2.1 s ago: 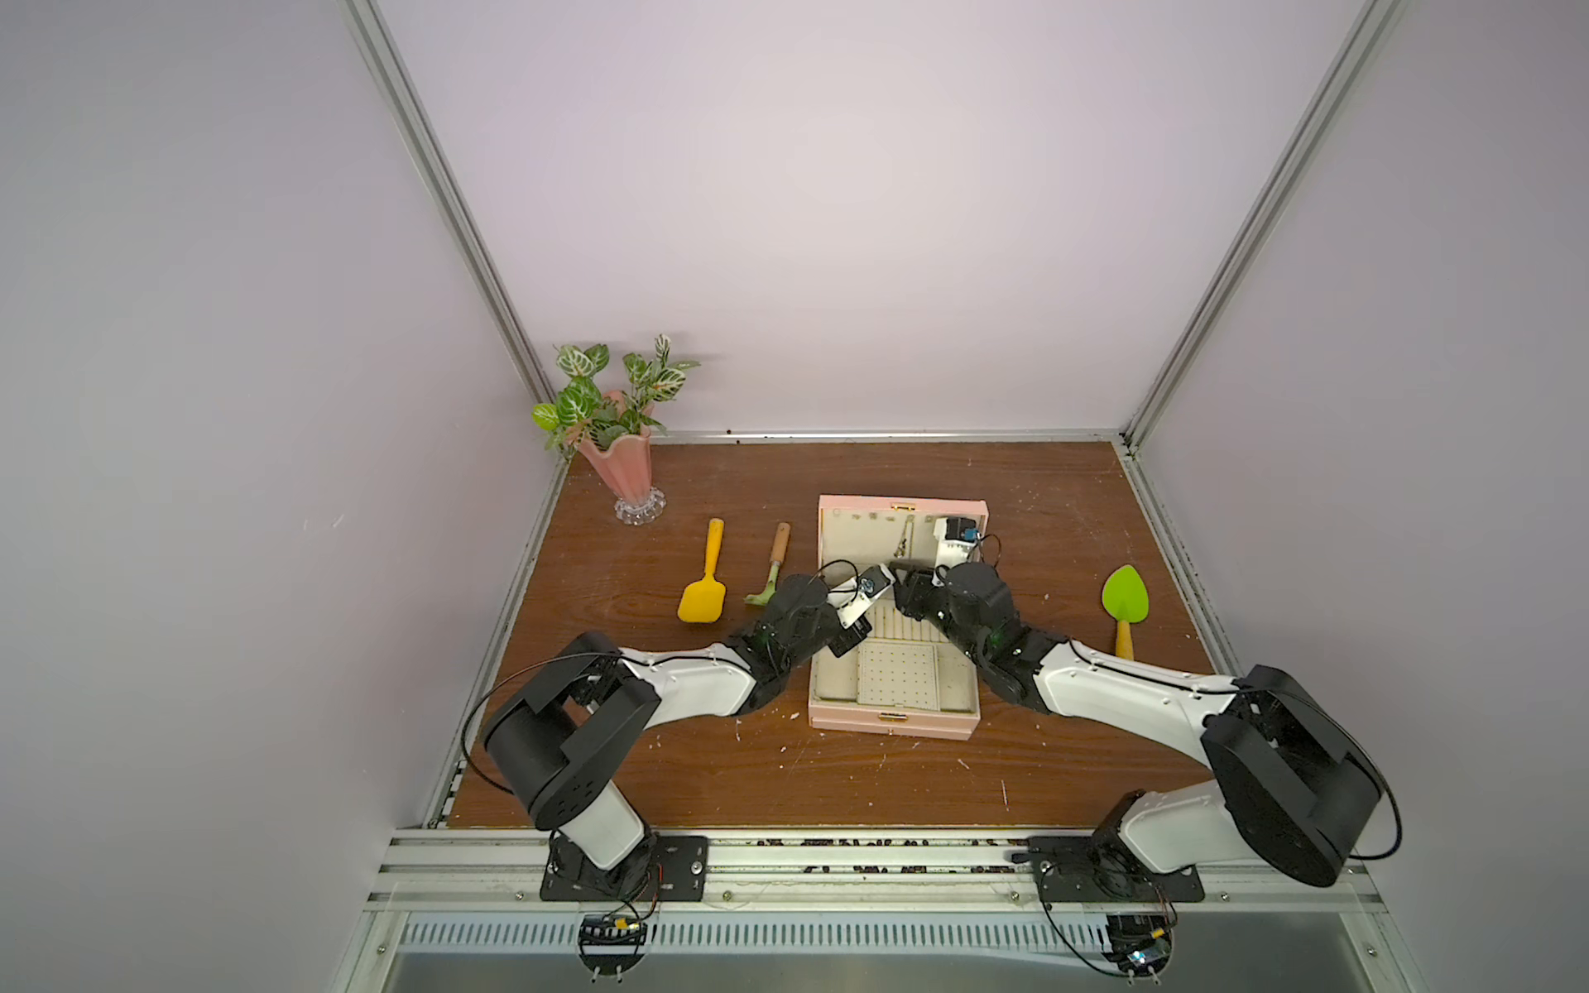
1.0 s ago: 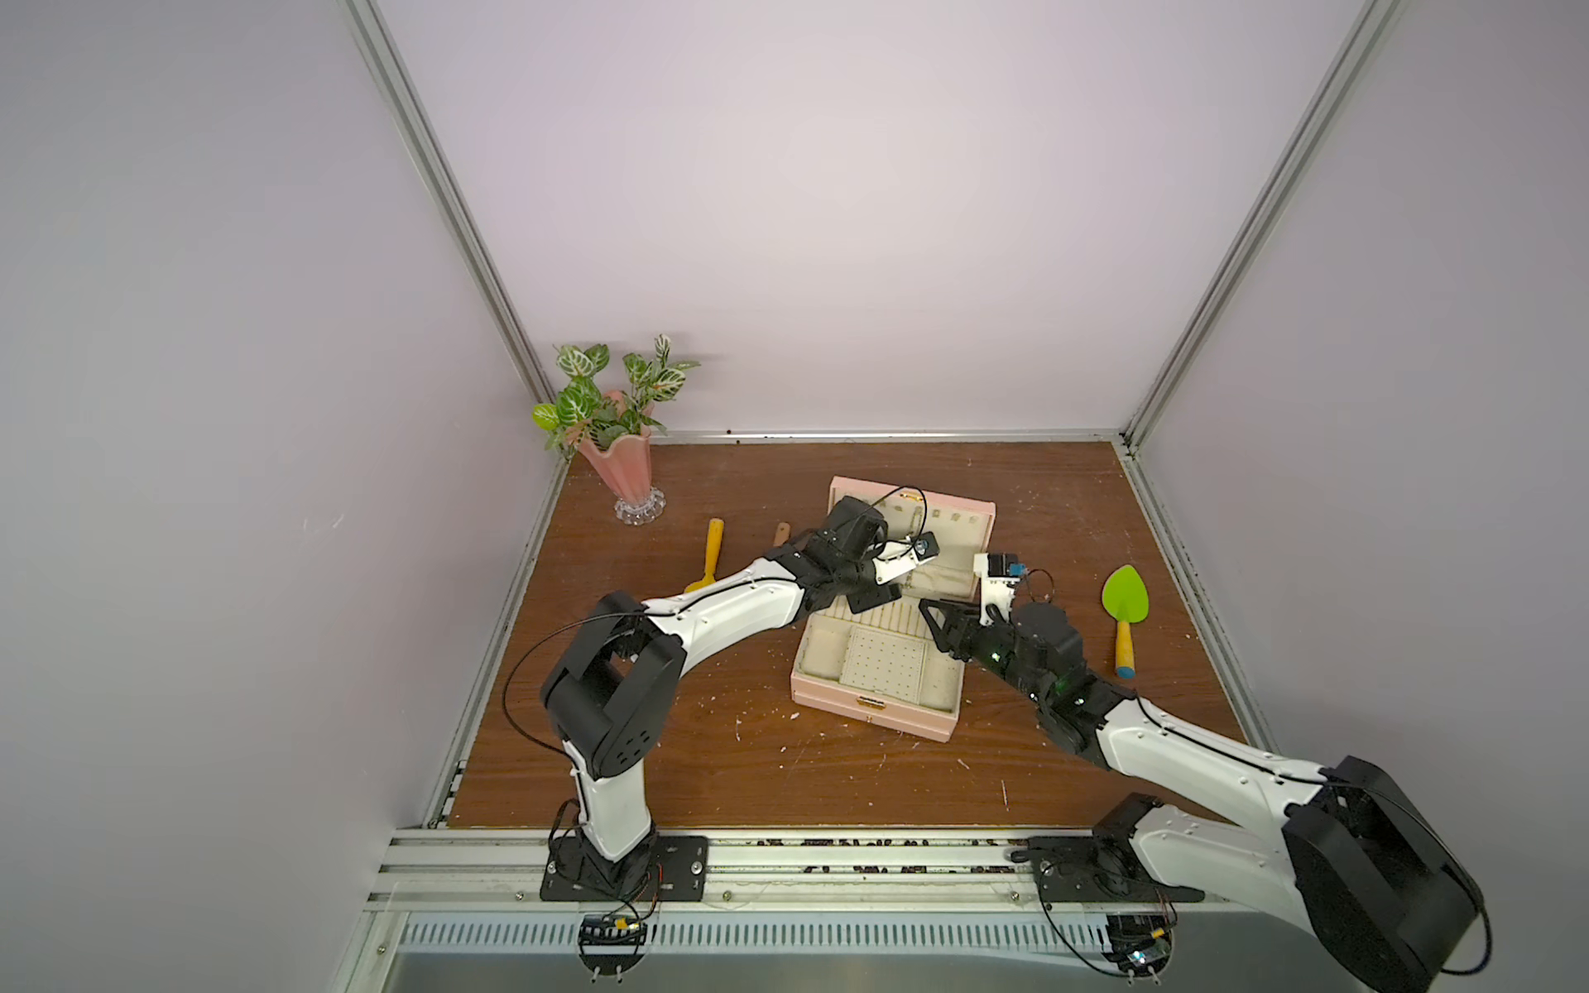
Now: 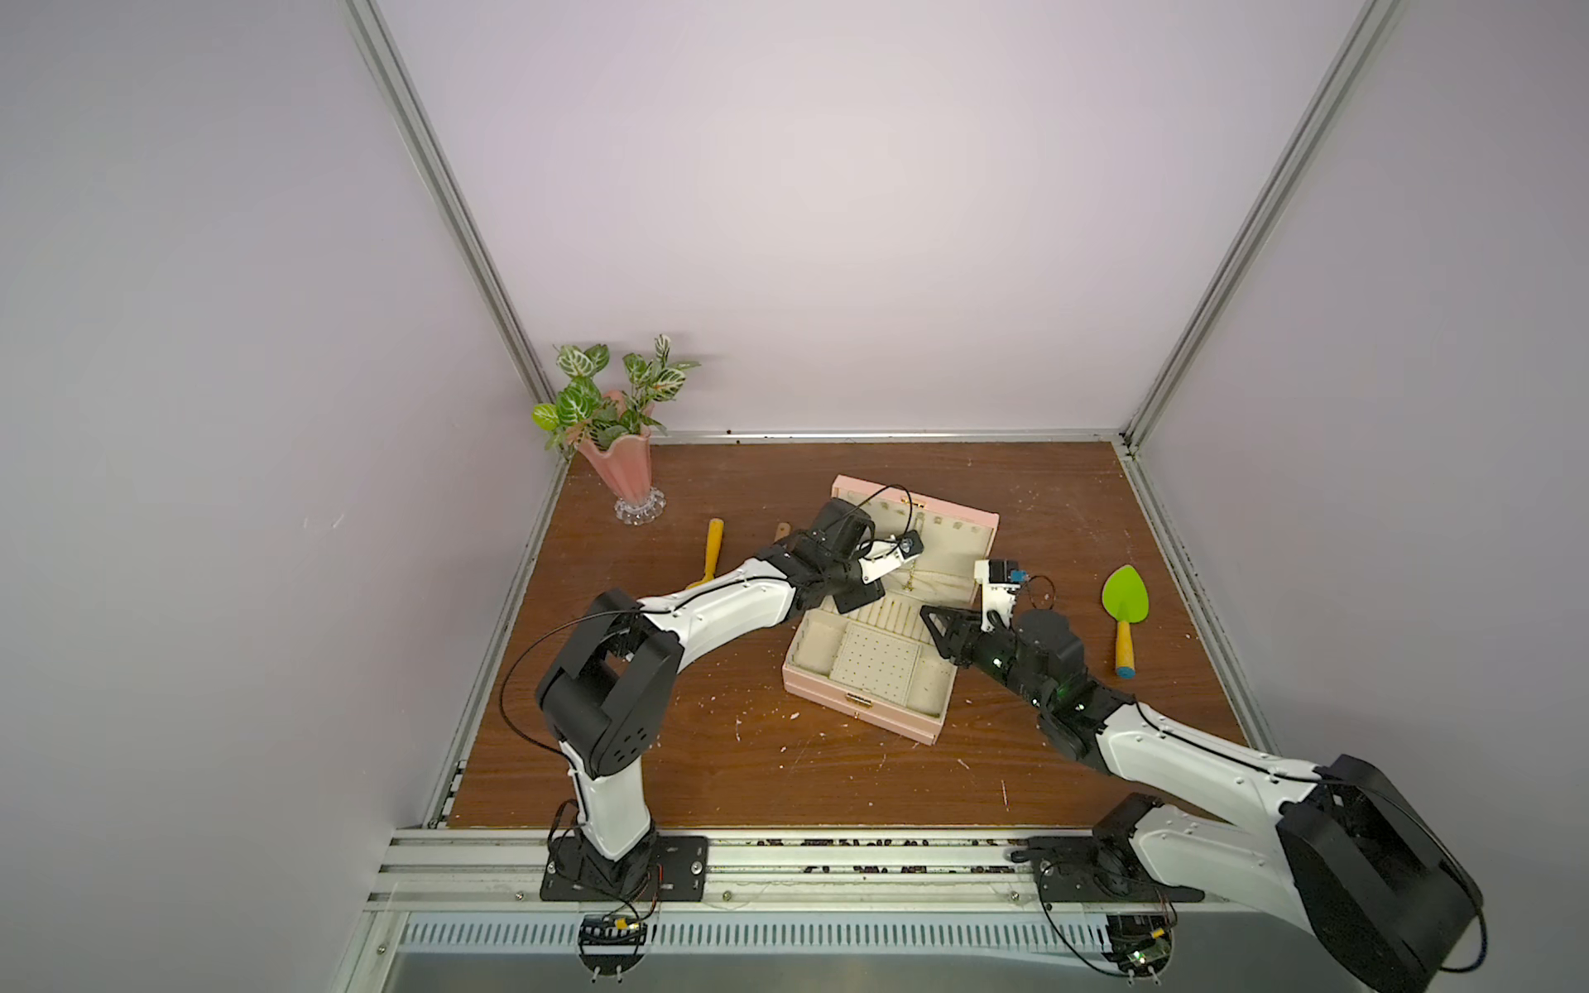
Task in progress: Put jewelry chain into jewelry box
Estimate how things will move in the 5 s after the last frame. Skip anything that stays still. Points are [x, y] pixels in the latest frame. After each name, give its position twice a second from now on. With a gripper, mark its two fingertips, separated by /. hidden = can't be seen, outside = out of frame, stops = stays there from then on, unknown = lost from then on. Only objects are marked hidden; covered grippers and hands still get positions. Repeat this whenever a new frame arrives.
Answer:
pink jewelry box: [891, 608] [904, 631] [906, 638] [914, 636] stops
robot's left gripper: [877, 571]/[878, 572] [891, 587]/[892, 589] stops
robot's right gripper: [920, 608]/[935, 607] [918, 585]/[930, 586] [911, 582]/[922, 584] [901, 575]/[914, 577] [903, 571]/[917, 572] [902, 554]/[912, 555] [903, 548]/[904, 548] [911, 552]/[911, 552] [911, 573]/[916, 573] stops

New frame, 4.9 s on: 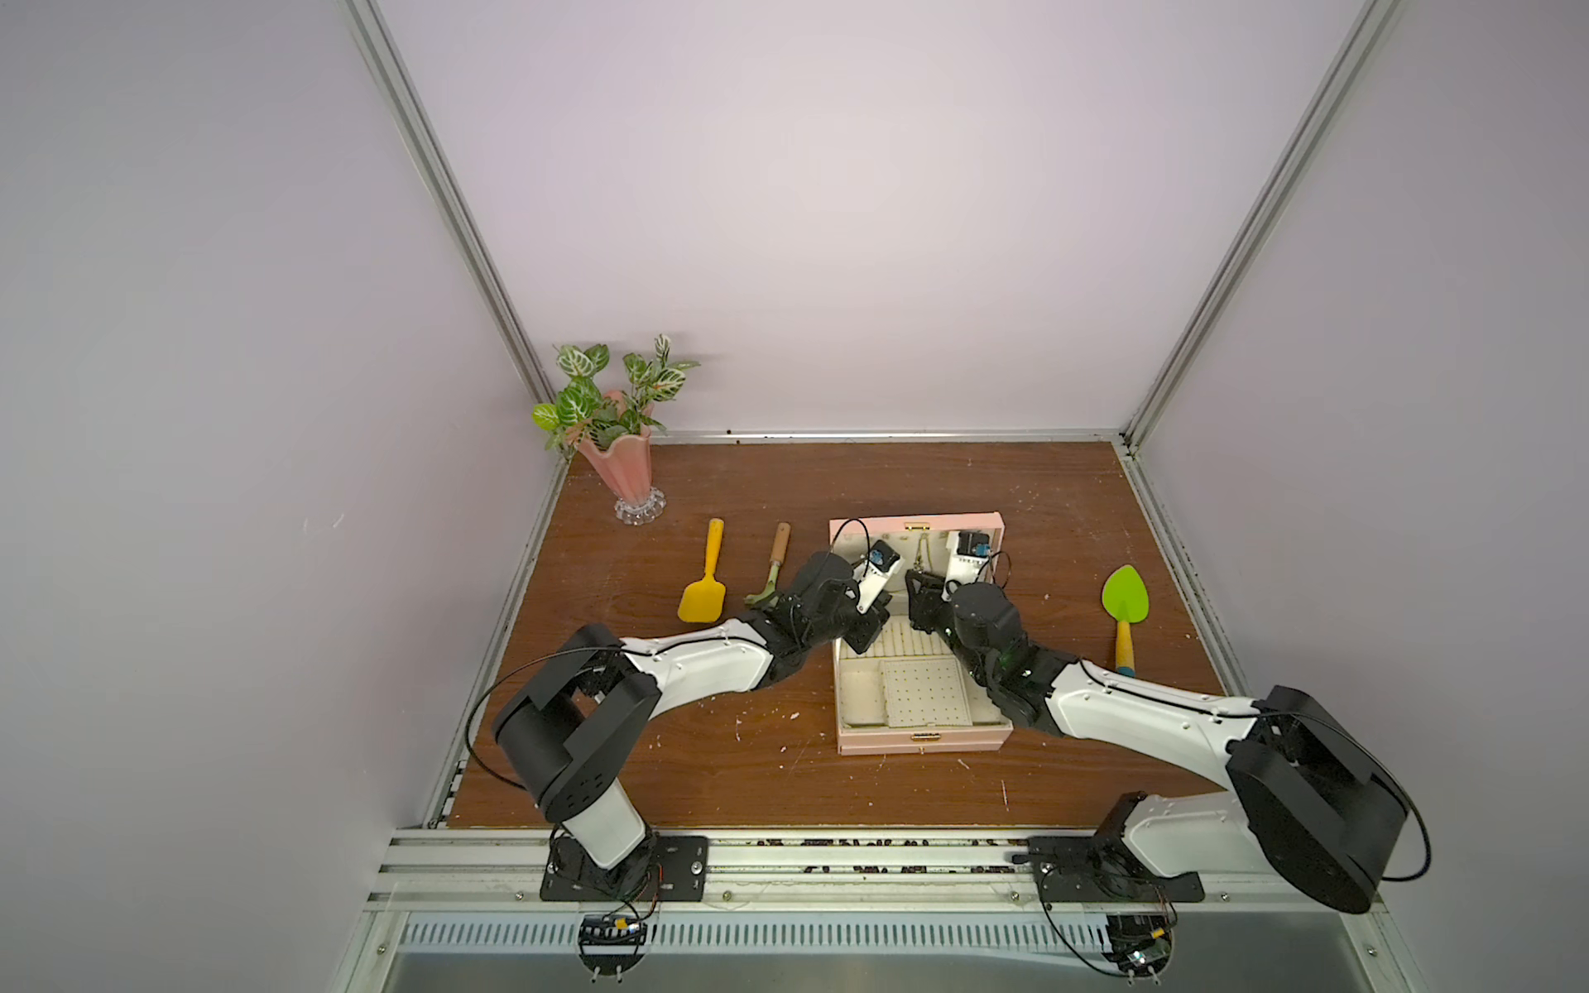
robot's left gripper: [888, 597]/[890, 599] [889, 592]/[892, 594] [894, 578]/[897, 581] [870, 574]/[877, 580] [862, 579]/[876, 595] [860, 575]/[878, 601] [874, 563]/[891, 592] [869, 576]/[874, 586] [877, 584]/[878, 585] stops
robot's right gripper: [907, 572]/[922, 573] [906, 569]/[924, 571] [899, 556]/[915, 557] [901, 552]/[903, 552] [907, 562]/[907, 562] [914, 573]/[932, 573] [919, 603]/[937, 598] [917, 607]/[935, 601] [906, 596]/[925, 596] [899, 574]/[914, 578] [907, 566]/[923, 571]

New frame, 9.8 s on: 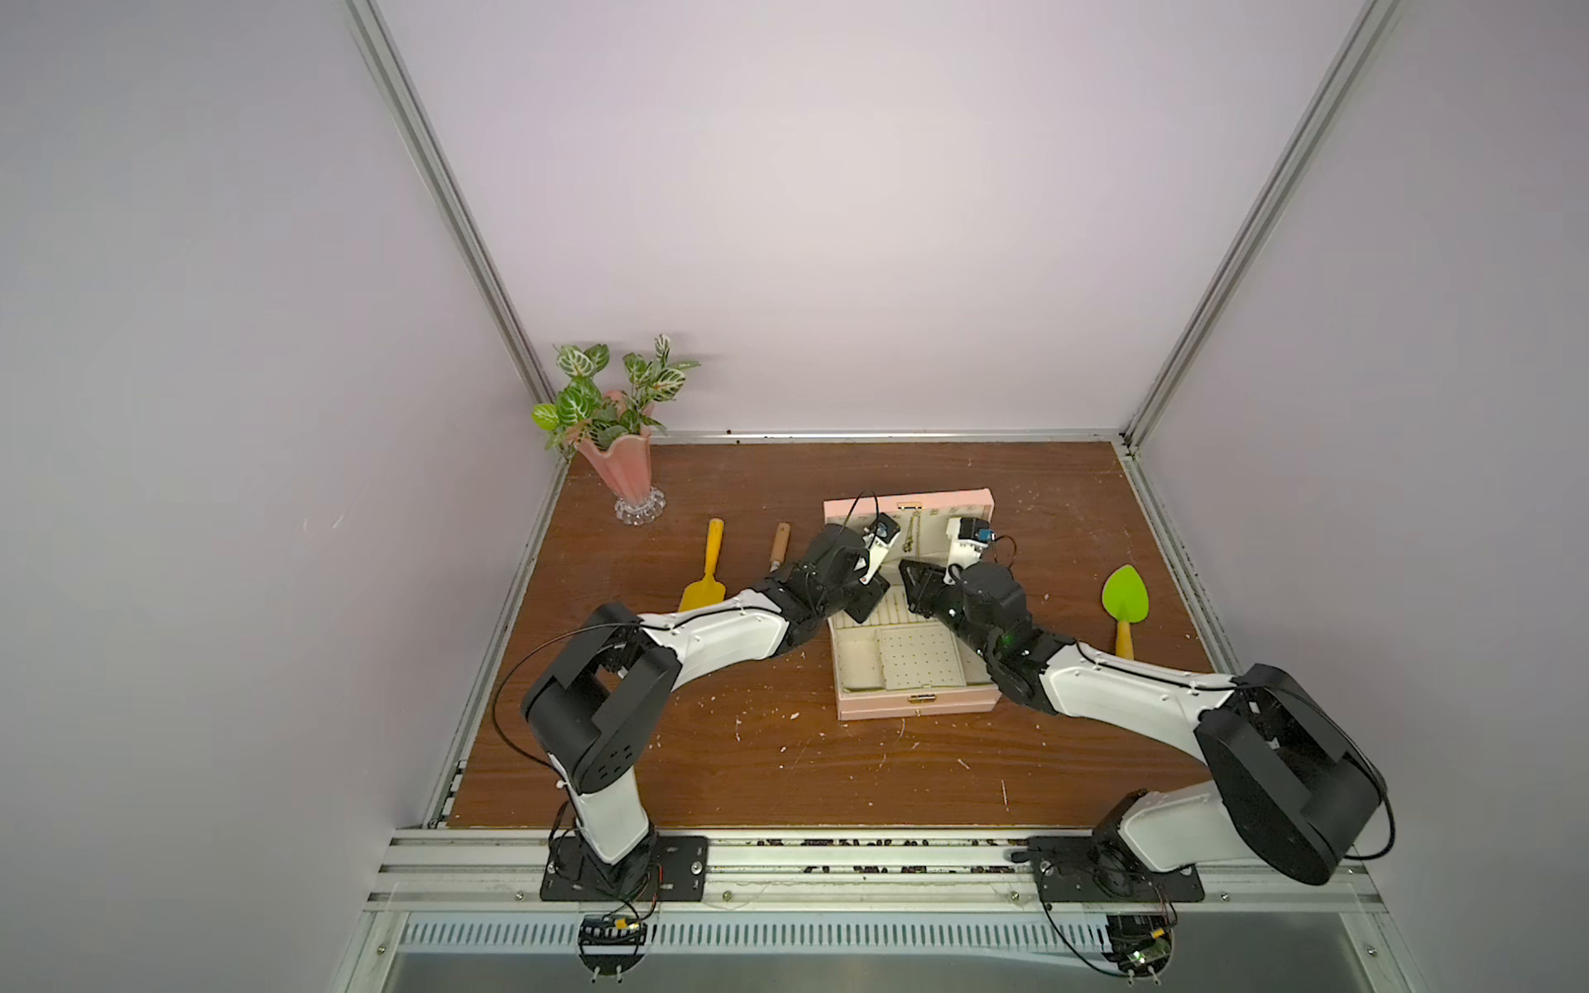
robot's right gripper: [900, 561]/[910, 563] [900, 540]/[913, 543] [898, 535]/[912, 538] [897, 531]/[898, 532] [901, 543]/[902, 543] [899, 555]/[900, 555] [902, 562]/[903, 562] [896, 565]/[908, 566] [913, 558]/[925, 559] [906, 559]/[919, 560] [905, 554]/[913, 555]

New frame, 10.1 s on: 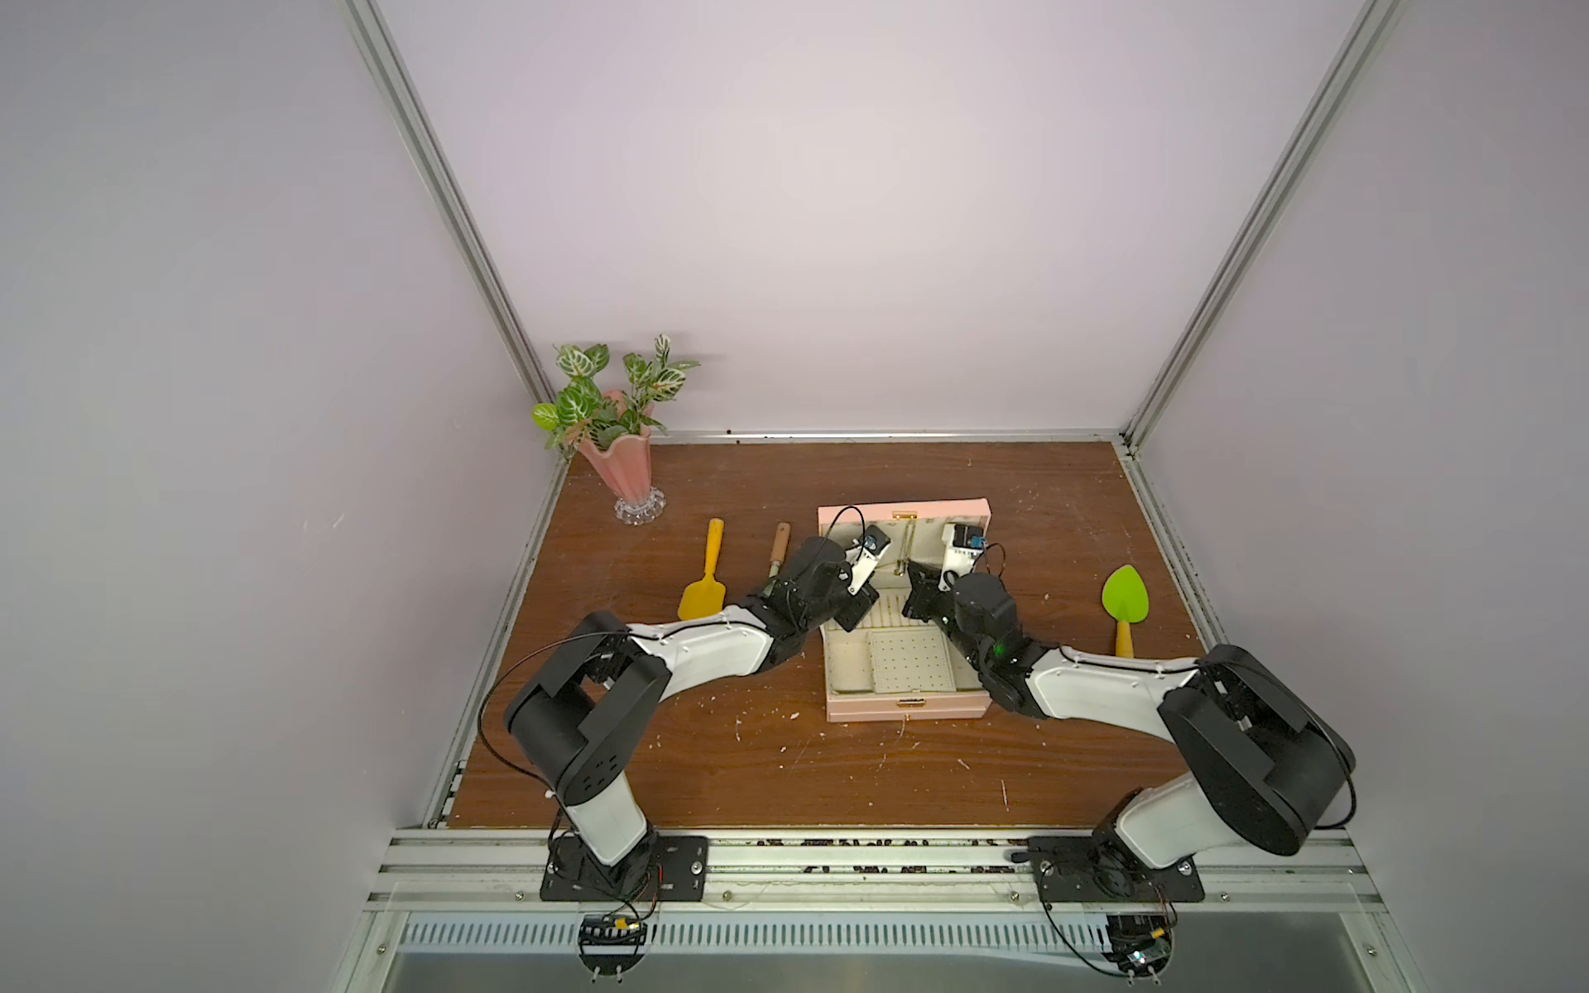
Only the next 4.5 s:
robot's left gripper: [872, 574]/[874, 575] [872, 576]/[874, 577] [871, 578]/[872, 579] [870, 581]/[871, 582] [873, 577]/[878, 582] [883, 561]/[895, 576] [858, 559]/[886, 591] [675, 553]/[736, 559] [623, 609]/[684, 601] [630, 575]/[690, 571]
robot's right gripper: [909, 563]/[910, 563] [905, 559]/[906, 559] [911, 553]/[913, 553] [914, 555]/[918, 556] [919, 555]/[924, 556] [925, 547]/[932, 548] [950, 560]/[975, 559] [1038, 555]/[1096, 562] [1038, 584]/[1099, 586] [1031, 578]/[1092, 573]

